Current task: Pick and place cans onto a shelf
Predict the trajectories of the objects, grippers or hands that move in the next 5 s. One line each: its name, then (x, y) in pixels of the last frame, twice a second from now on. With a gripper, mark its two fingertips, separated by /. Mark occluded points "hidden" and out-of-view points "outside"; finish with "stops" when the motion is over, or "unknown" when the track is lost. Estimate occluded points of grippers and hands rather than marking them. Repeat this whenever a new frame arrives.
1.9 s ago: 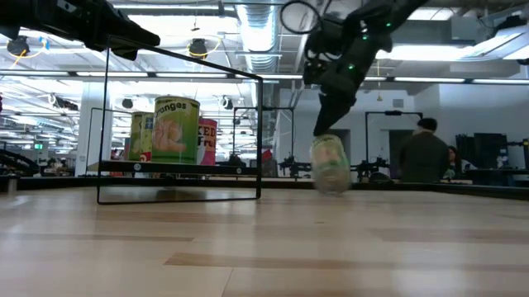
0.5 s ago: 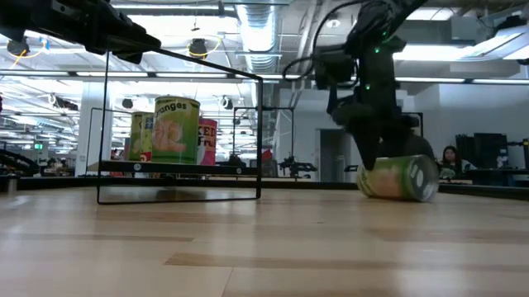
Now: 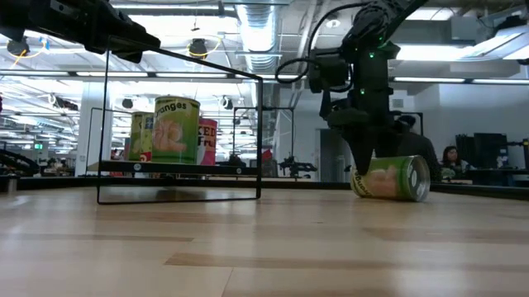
green oranges can: (390, 178) (358, 131) (298, 97) (260, 112) (239, 115) (232, 117) (231, 119) (231, 119) (230, 116) (230, 113) (230, 110)
robot's left gripper: (158, 43)/(158, 43) (158, 43)/(158, 43) (160, 39)/(160, 39) (167, 29)/(167, 29) (168, 29)/(168, 29) (183, 39)/(183, 39) (214, 66)/(213, 66) (219, 88)/(216, 89) (215, 93)/(213, 94) (213, 95)/(213, 95) (214, 82)/(214, 82)
robot's right gripper: (362, 177)/(382, 177) (338, 123)/(352, 128) (296, 77)/(296, 87) (269, 90)/(261, 101) (248, 94)/(240, 104) (240, 97)/(233, 106) stops

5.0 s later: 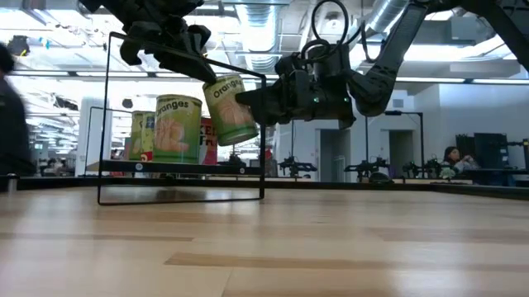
green oranges can: (230, 110) (229, 110) (228, 111) (226, 111) (223, 120) (220, 128) (219, 132) stops
robot's left gripper: (214, 82)/(214, 82) (209, 86)/(209, 86) (209, 86)/(209, 86) (212, 80)/(212, 80) (218, 94)/(218, 94) (211, 95)/(211, 95) (215, 93)/(212, 93) (206, 44)/(205, 43) (193, 31)/(193, 31) (197, 30)/(197, 30) (189, 43)/(189, 43)
robot's right gripper: (238, 95)/(230, 106) (244, 99)/(234, 112) (259, 101)/(255, 107) (265, 104)/(265, 104) (267, 108)/(267, 109) (268, 109)/(267, 110) (268, 110)/(268, 110) (251, 115)/(251, 115) (242, 111)/(241, 111) (242, 109)/(242, 109) (307, 93)/(307, 93)

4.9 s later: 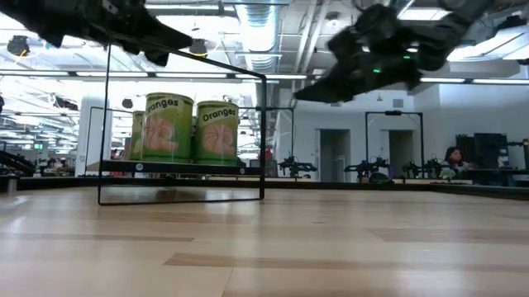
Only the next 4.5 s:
robot's left gripper: (194, 39)/(194, 39) (165, 47)/(165, 47) (138, 55)/(138, 55) (142, 68)/(142, 68) (141, 74)/(141, 74) stops
robot's right gripper: (291, 95)/(291, 95) (357, 84)/(357, 84) (389, 80)/(389, 80) (402, 80)/(402, 80) (402, 92)/(402, 92) (402, 98)/(402, 99) stops

